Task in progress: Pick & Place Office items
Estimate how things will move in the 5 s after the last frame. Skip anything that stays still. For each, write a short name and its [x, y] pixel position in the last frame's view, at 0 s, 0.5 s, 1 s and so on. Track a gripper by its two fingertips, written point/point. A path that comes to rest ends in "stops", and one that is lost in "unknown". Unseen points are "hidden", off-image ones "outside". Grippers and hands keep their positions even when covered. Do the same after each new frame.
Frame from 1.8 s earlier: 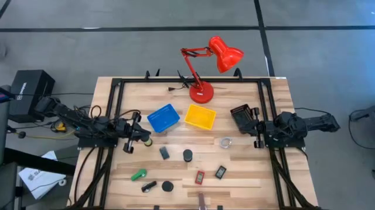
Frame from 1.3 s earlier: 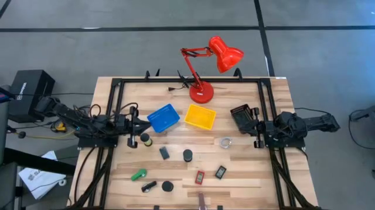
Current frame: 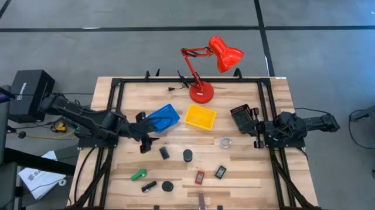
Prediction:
black-lidded jar with yellow label: hidden hidden [146, 139] [146, 139] [148, 140] [154, 138] [157, 121] hidden [152, 118] stops
robot's left gripper: [157, 129]/[159, 138] [151, 131]/[154, 141] [148, 134]/[151, 144] [147, 135]/[149, 144] [147, 137]/[148, 144] [157, 129]/[159, 136] [157, 110]/[161, 116] [155, 113]/[159, 119] [153, 114]/[158, 120] [151, 112]/[156, 119] [151, 109]/[157, 116]

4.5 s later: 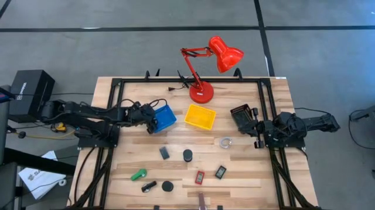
small dark gray box: [165, 153] [165, 153] [165, 153] [165, 153] [165, 153] hidden hidden hidden hidden [173, 149] [183, 129]
robot's left gripper: [151, 112]/[156, 119] [151, 109]/[157, 116] [152, 105]/[157, 112] [164, 123]/[166, 131] [178, 142]/[176, 152] [170, 149]/[168, 158] [167, 151]/[162, 159] [167, 150]/[162, 156] [166, 151]/[161, 157] [171, 148]/[167, 153] [185, 118]/[186, 124]

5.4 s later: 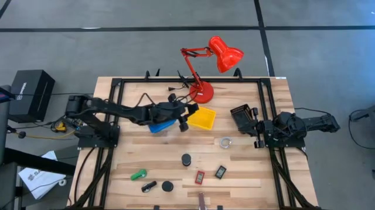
small dark gray box: [193, 109] [197, 114] [196, 112] [197, 116] [201, 113] [199, 115] [198, 118] stops
robot's left gripper: [192, 106]/[194, 112] [195, 111]/[197, 117] [193, 110]/[196, 115] [195, 113]/[197, 118] [199, 109]/[200, 115] [196, 111]/[197, 117] [195, 110]/[197, 117] [196, 111]/[197, 117] [197, 106]/[198, 113] [182, 108]/[183, 115] [173, 128]/[173, 135]

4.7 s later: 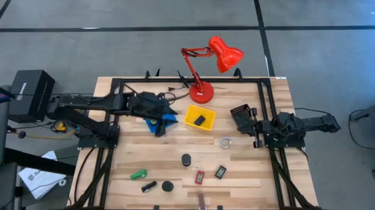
robot's left gripper: [178, 115]/[178, 122] [171, 134]/[171, 140] [171, 137]/[171, 143] [172, 137]/[172, 143] [173, 137]/[172, 143] [173, 137]/[173, 143] [173, 137]/[173, 143] [176, 136]/[176, 142] [179, 136]/[179, 142] stops
robot's right gripper: [237, 130]/[237, 129] [237, 129]/[237, 129] [240, 128]/[240, 128] [244, 136]/[244, 135] [221, 153]/[221, 153] [206, 172]/[204, 170] [207, 180]/[203, 177] [207, 194]/[202, 190] [205, 207]/[200, 204] [205, 204]/[199, 202] [208, 202]/[202, 200]

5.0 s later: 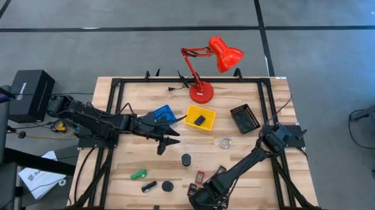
robot's right gripper: [208, 202]/[202, 200] [208, 199]/[202, 197] [208, 200]/[206, 198] [214, 190]/[213, 190] [218, 173]/[217, 173] [223, 151]/[223, 151] [240, 132]/[240, 132] [247, 119]/[247, 118] [248, 115]/[249, 114] [246, 120]/[250, 117] [242, 123]/[247, 117]

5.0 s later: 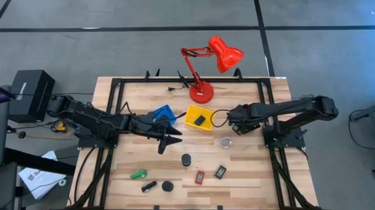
robot's left gripper: [182, 134]/[182, 140] [183, 134]/[183, 140] [183, 139]/[182, 145] [183, 141]/[182, 148] [178, 159]/[174, 167] [188, 155]/[186, 162] [192, 154]/[190, 161] [189, 148]/[187, 155] [191, 150]/[190, 158] [192, 152]/[190, 164] [192, 153]/[191, 165]
robot's right gripper: [242, 123]/[248, 117] [233, 145]/[233, 136] [231, 160]/[229, 151] [230, 161]/[228, 152] [230, 160]/[228, 151] [229, 159]/[228, 150] stops

